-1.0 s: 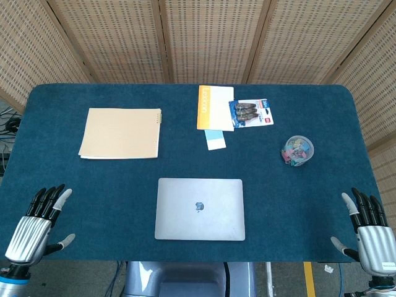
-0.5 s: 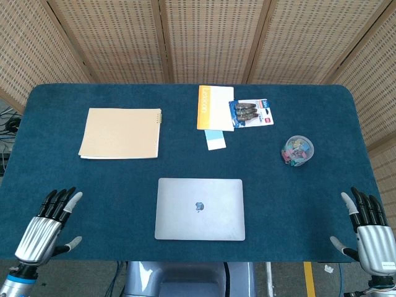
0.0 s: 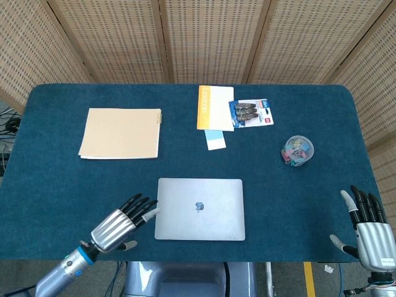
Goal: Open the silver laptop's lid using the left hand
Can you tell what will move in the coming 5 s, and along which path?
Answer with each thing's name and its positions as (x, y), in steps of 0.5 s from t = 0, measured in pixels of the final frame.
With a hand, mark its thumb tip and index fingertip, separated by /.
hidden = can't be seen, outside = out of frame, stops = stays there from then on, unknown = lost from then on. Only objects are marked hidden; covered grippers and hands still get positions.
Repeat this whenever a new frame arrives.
silver laptop: (200, 209) (200, 209) (200, 209) (200, 209) (202, 204) (206, 192) (207, 185) (206, 183) stops
left robot hand: (136, 243)/(159, 210) (179, 249)/(213, 225) (191, 247)/(226, 228) (198, 243)/(231, 225) (197, 237)/(228, 220) (202, 221)/(231, 205) (204, 204)/(229, 182) (203, 196)/(226, 172) (200, 191)/(224, 167) (199, 188)/(222, 164) (198, 187)/(222, 163)
right robot hand: (330, 236)/(342, 191) (329, 234)/(338, 189) (329, 234)/(340, 189) (330, 233)/(341, 188) (330, 233)/(340, 188) (329, 234)/(340, 189) (322, 235)/(327, 190) (295, 229)/(286, 196) (273, 222)/(254, 206) (259, 219)/(241, 206) (250, 219)/(233, 207)

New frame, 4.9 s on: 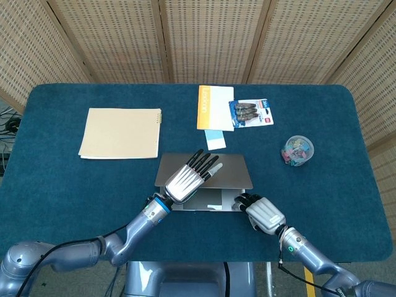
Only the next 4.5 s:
silver laptop: (204, 182) (202, 181) (202, 182) (202, 174) (202, 167) (202, 164) stops
left robot hand: (199, 188)/(222, 164) (196, 184)/(219, 160) (197, 163)/(219, 141) (197, 142)/(216, 120) (188, 127)/(206, 101) (183, 121)/(199, 94) (181, 121)/(197, 95) (179, 118)/(194, 92) (171, 117)/(187, 88) (95, 137)/(91, 86)
right robot hand: (251, 218)/(233, 207) (246, 219)/(231, 208) (243, 222)/(228, 211) (240, 224)/(224, 214) (238, 224)/(223, 214) (237, 223)/(221, 214) (237, 223)/(221, 213) (238, 223)/(222, 213) (241, 217)/(225, 204) (286, 196)/(280, 162)

